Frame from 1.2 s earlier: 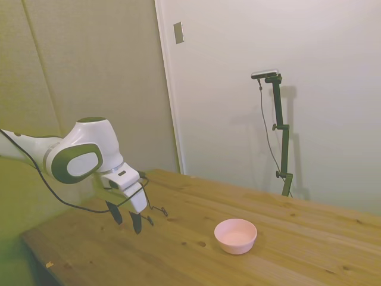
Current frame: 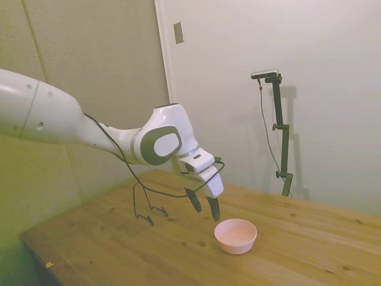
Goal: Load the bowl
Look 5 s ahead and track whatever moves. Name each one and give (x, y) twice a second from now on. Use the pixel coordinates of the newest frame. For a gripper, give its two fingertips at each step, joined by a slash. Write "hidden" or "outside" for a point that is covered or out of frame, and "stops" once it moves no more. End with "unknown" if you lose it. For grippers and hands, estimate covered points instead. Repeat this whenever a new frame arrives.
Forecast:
pink bowl: (236, 236) (236, 236) (236, 236) (236, 236) (237, 237) (235, 235) (213, 216) (190, 197) (167, 189) (151, 187) (150, 192)
robot gripper: (199, 212)/(217, 221) (211, 221)/(229, 231) (218, 229)/(235, 238) (220, 230)/(233, 239) (222, 231)/(230, 237) (221, 229)/(223, 231) (199, 209)/(201, 211) (176, 189)/(179, 191) (154, 178)/(156, 180) (139, 176)/(141, 177) (139, 181)/(141, 182)

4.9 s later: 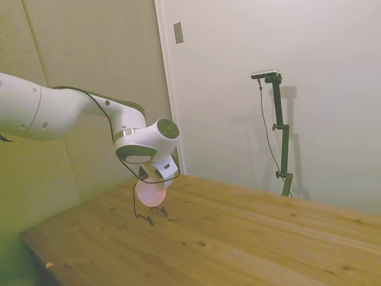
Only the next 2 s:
pink bowl: (151, 191) (145, 197) (146, 199) (149, 200) (149, 202)
robot gripper: (140, 179)/(142, 181) (135, 185)/(136, 187) (136, 187)/(138, 188) (138, 188)/(140, 189) (138, 190)/(140, 191)

